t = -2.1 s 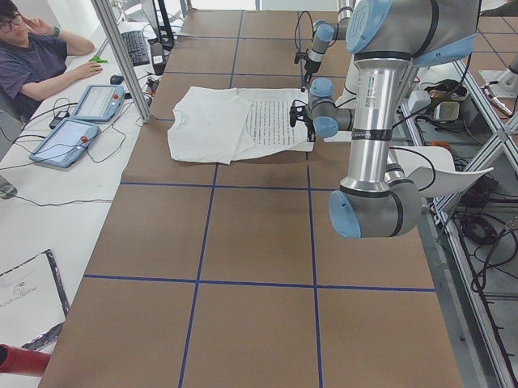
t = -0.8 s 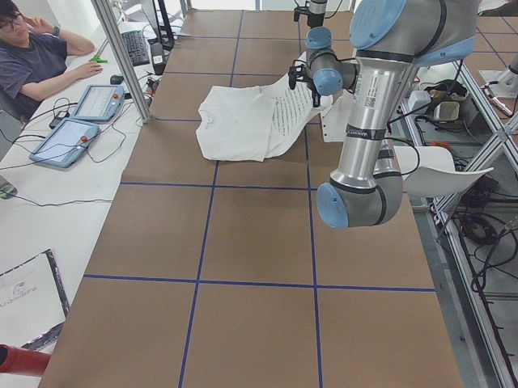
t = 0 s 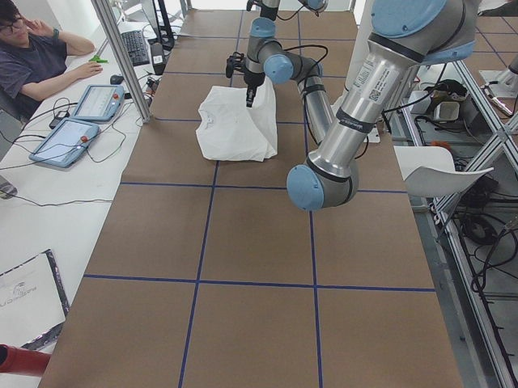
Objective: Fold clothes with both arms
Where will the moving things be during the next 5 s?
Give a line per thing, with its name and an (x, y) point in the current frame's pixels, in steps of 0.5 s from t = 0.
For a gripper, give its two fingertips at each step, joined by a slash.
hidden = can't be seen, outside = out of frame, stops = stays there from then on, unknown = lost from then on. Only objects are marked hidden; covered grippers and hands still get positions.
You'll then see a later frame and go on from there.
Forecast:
white printed T-shirt: (240, 120) (235, 122) (233, 123) (232, 124) (232, 124) (232, 124) (232, 124) (232, 124) (232, 124) (231, 127) (226, 131)
robot's left gripper: (239, 108)/(239, 108) (217, 127)/(217, 127) (205, 143)/(205, 143) (204, 146)/(204, 146) (208, 145)/(211, 139) (227, 152)/(234, 138) (251, 162)/(257, 146) (261, 158)/(265, 147) (264, 151)/(264, 150) (256, 155)/(256, 154) (232, 167)/(233, 166)
robot's right gripper: (255, 45)/(255, 45) (232, 63)/(232, 63) (226, 71)/(226, 71) (225, 75)/(225, 75) (222, 76)/(225, 69) (221, 70)/(224, 60) stops

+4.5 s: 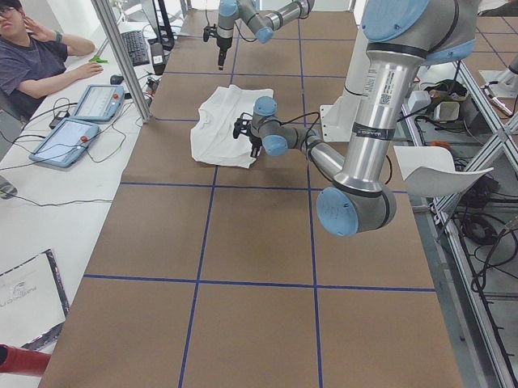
white printed T-shirt: (231, 127) (225, 132) (219, 137) (214, 141) (211, 144) (209, 146) stops
robot's left gripper: (254, 155)/(254, 155) (230, 168)/(230, 168) (203, 174)/(203, 174) (175, 174)/(176, 173) (160, 172)/(164, 169) (159, 173)/(172, 159) stops
robot's right gripper: (221, 69)/(224, 59) (221, 69)/(224, 59) (221, 70)/(224, 59) (221, 70)/(224, 59) (222, 73)/(225, 63) (222, 89)/(228, 79) (226, 104)/(237, 96) (233, 112)/(244, 105) (236, 116)/(246, 110) stops

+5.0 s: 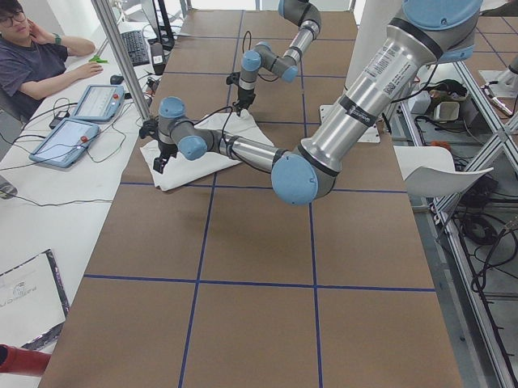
white printed T-shirt: (206, 148) (214, 143) (221, 139) (230, 134) (240, 129) stops
robot's left gripper: (161, 172)/(174, 158) (161, 172)/(174, 158) (161, 171)/(174, 157) (162, 170)/(175, 156) (163, 169)/(176, 155) (164, 169)/(177, 154) (169, 168)/(182, 153) (170, 168)/(183, 153) (170, 168)/(183, 153) (171, 170)/(184, 155) (168, 176)/(183, 162)
robot's right gripper: (237, 115)/(246, 110) (240, 112)/(240, 111) (251, 102)/(251, 101) (273, 97)/(274, 97) (280, 97)/(282, 94) (268, 91)/(274, 81) (249, 94)/(254, 83) (233, 102)/(239, 90) (225, 107)/(232, 95) (219, 113)/(225, 101) (216, 123)/(221, 110)

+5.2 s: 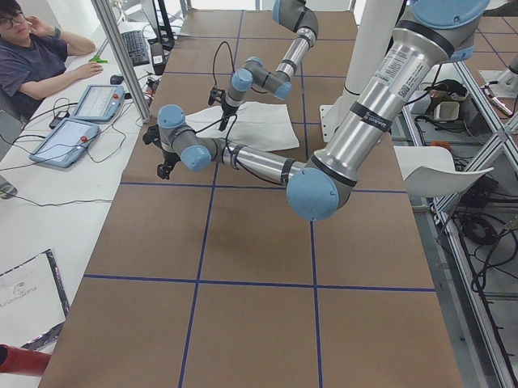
robot's right gripper: (219, 128)/(223, 115) (225, 128)/(226, 113) (223, 126)/(223, 110) (225, 127)/(226, 112) (229, 128)/(229, 112) (231, 123)/(229, 107) (231, 113)/(229, 97) (226, 105)/(224, 89) (225, 97)/(222, 82) (225, 97)/(222, 82) (230, 110)/(231, 96)

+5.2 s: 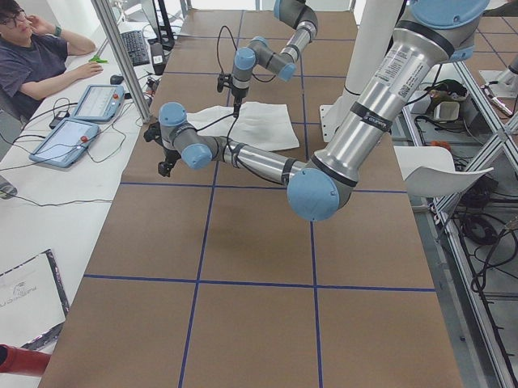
robot's right gripper: (235, 116)/(237, 103) (245, 125)/(246, 113) (246, 120)/(246, 118) (244, 110)/(244, 110) (247, 100)/(247, 99) (250, 101)/(249, 89) (259, 107)/(259, 94) (268, 115)/(268, 101) (269, 116)/(268, 102) (269, 117)/(268, 103) (267, 121)/(266, 108)

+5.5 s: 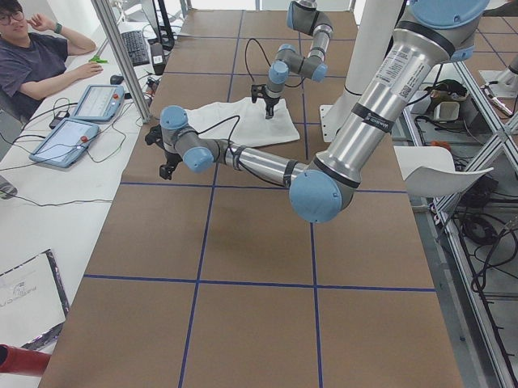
robot's left gripper: (169, 178)/(184, 163) (169, 177)/(184, 162) (169, 177)/(184, 162) (169, 176)/(184, 161) (171, 174)/(185, 158) (184, 171)/(197, 154) (207, 161)/(217, 144) (236, 154)/(240, 135) (268, 146)/(267, 129) (290, 143)/(286, 127) (294, 140)/(289, 127)
robot's right gripper: (267, 118)/(267, 110) (268, 110)/(268, 109) (273, 99)/(273, 98) (274, 96)/(274, 92) (272, 94)/(271, 80) (266, 87)/(266, 75) (262, 81)/(261, 70) stops

